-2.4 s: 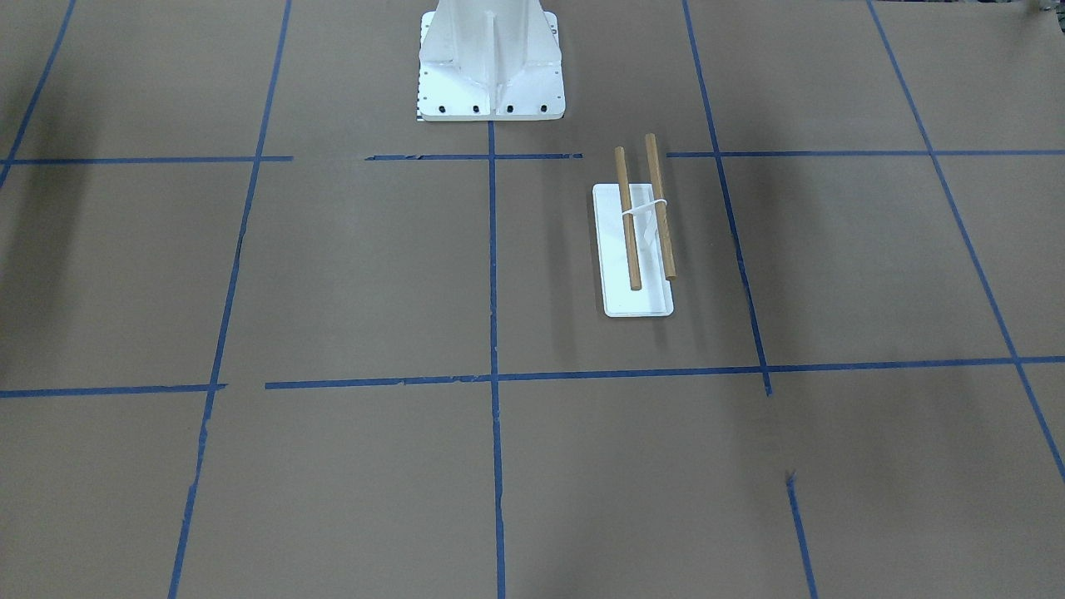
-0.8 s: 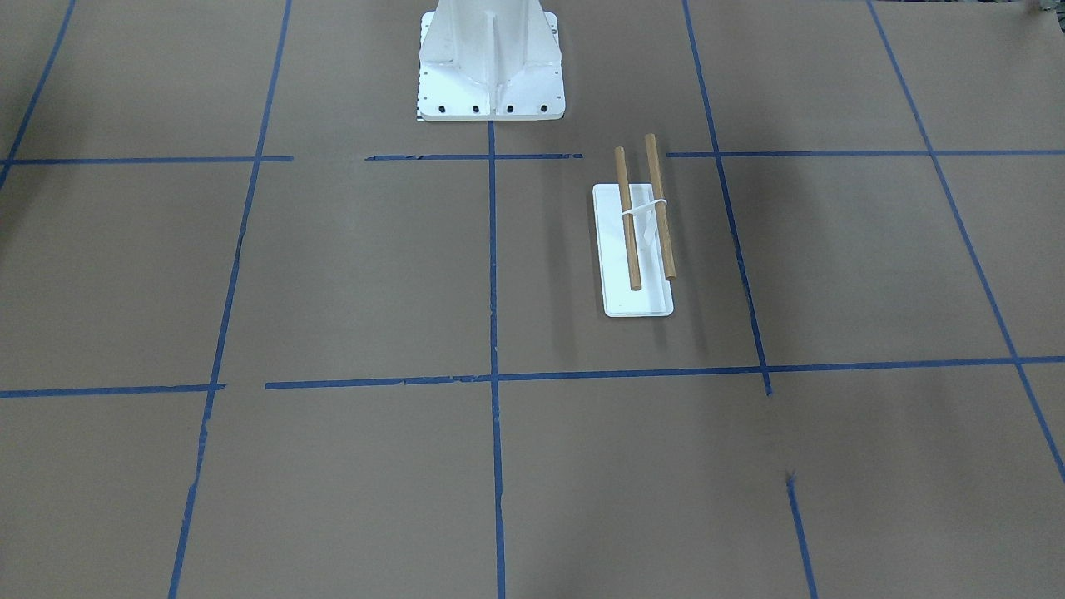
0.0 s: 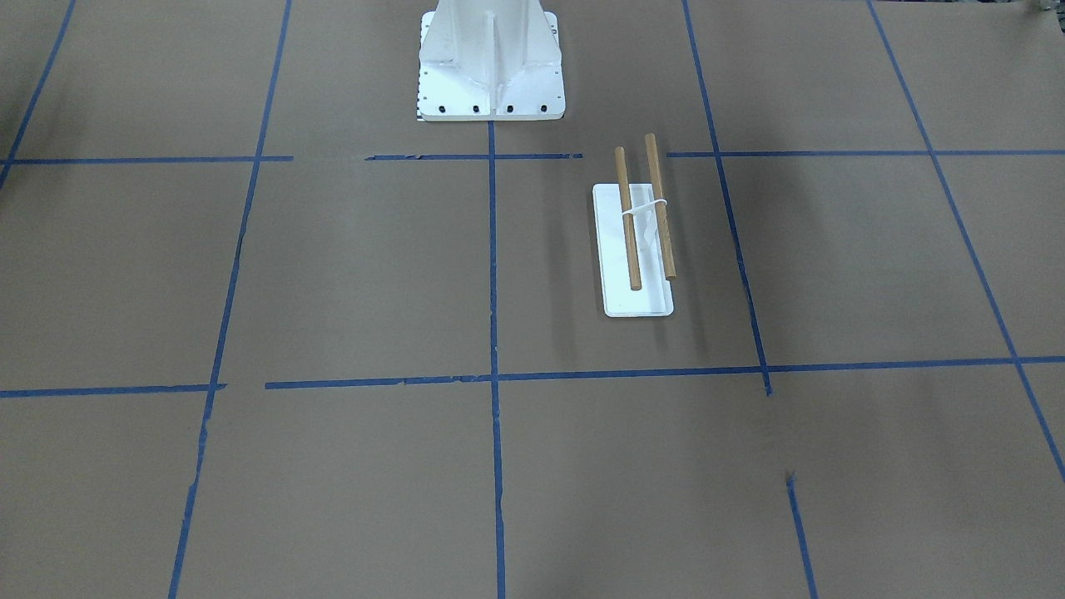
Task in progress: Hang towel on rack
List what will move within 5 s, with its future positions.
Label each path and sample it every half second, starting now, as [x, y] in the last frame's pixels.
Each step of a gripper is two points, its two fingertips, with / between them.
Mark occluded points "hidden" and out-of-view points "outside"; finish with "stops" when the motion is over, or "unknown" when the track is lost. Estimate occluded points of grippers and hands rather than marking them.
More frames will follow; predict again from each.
purple towel: hidden hidden hidden hidden hidden hidden hidden [418, 255] [491, 211] [507, 191] [512, 183]
robot's left gripper: outside outside outside outside outside outside/[1059, 259] [1011, 302]/[951, 283] [835, 288]/[790, 268] [645, 236]/[609, 209] [569, 225]/[531, 197] [551, 221]/[519, 197]
robot's right gripper: outside outside outside outside outside [51, 350]/[38, 354] [261, 286]/[250, 291] [453, 217]/[443, 223] [507, 177]/[497, 184] [522, 157]/[513, 165] [528, 147]/[519, 156]

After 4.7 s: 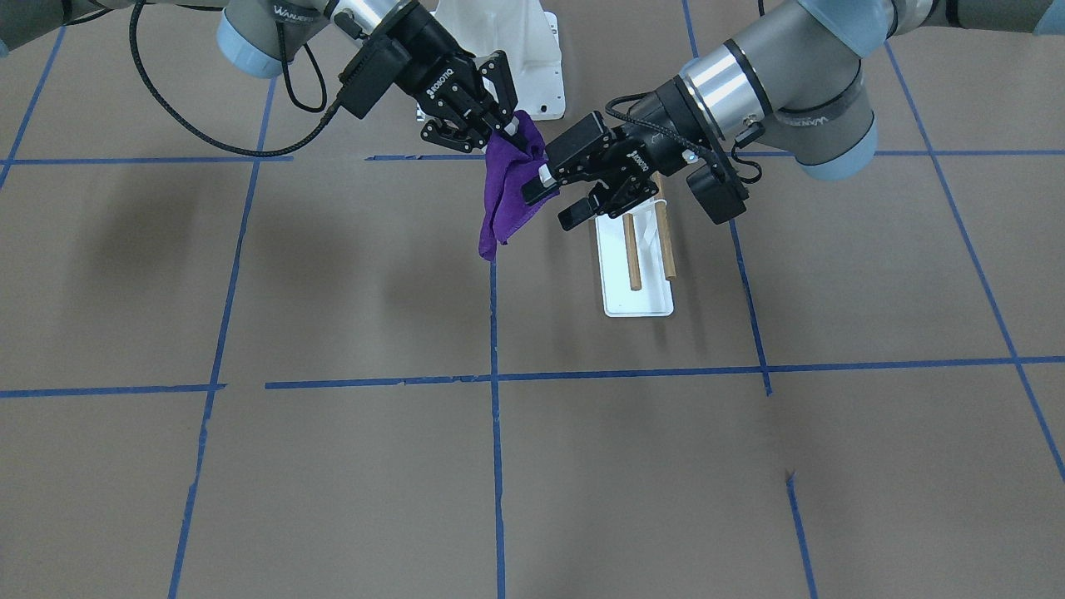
purple towel: [513, 183] [511, 183] [510, 183] [511, 187] [519, 206] [527, 224] [511, 250] [522, 217] [557, 206] [597, 204] [633, 205]
robot's left gripper: [560, 223]/[524, 197] [545, 215]/[516, 193] [527, 196]/[521, 192] [523, 189]/[522, 188] [525, 189]/[524, 188] [524, 178]/[523, 177] [513, 186]/[512, 185] [525, 168]/[523, 168] [581, 164]/[579, 164] [602, 158]/[600, 158] [701, 172]/[700, 172]
robot's right gripper: [527, 150]/[517, 158] [527, 148]/[518, 156] [526, 148]/[517, 156] [527, 147]/[510, 161] [507, 108]/[462, 151] [380, 156]/[330, 191] [270, 228]/[203, 246] [184, 251]/[109, 265] [83, 252]/[3, 265] [59, 251]/outside [52, 253]/outside

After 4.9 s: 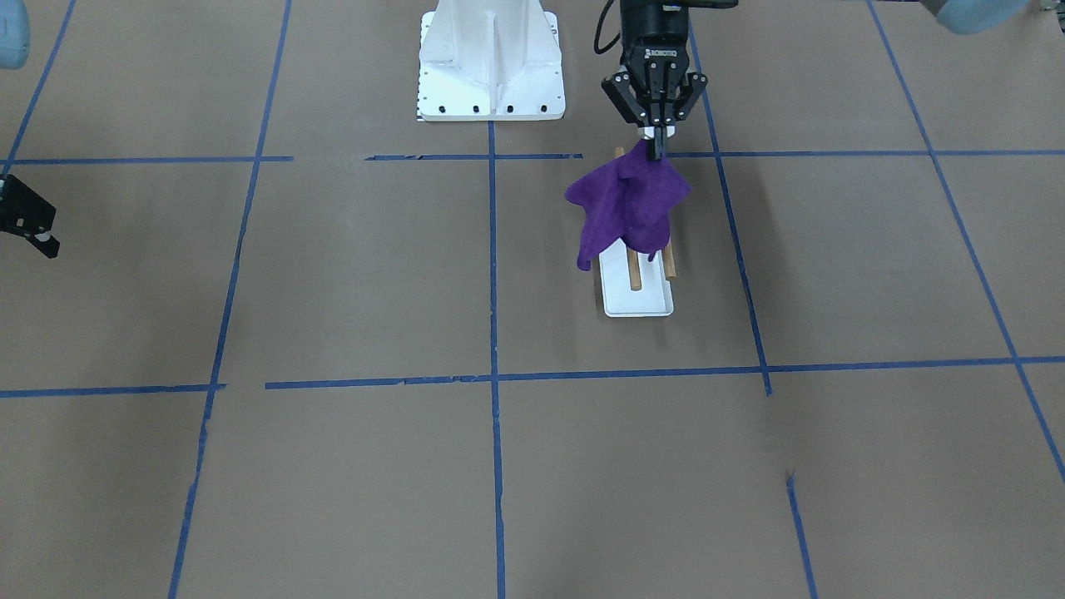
purple towel: [627, 203] [647, 212] [665, 221] [657, 225] [648, 229] stops
robot's left gripper: [678, 166]/[677, 166] [739, 185]/[737, 185] [747, 202]/[743, 203] [785, 193]/[738, 208] [798, 186]/[732, 203] [808, 195]/[737, 200] [942, 237]/[861, 231] outside/[1048, 251] outside outside outside
robot's right gripper: [53, 253]/outside [51, 252]/outside [45, 248]/outside [33, 250]/outside [15, 254]/outside outside outside outside stops

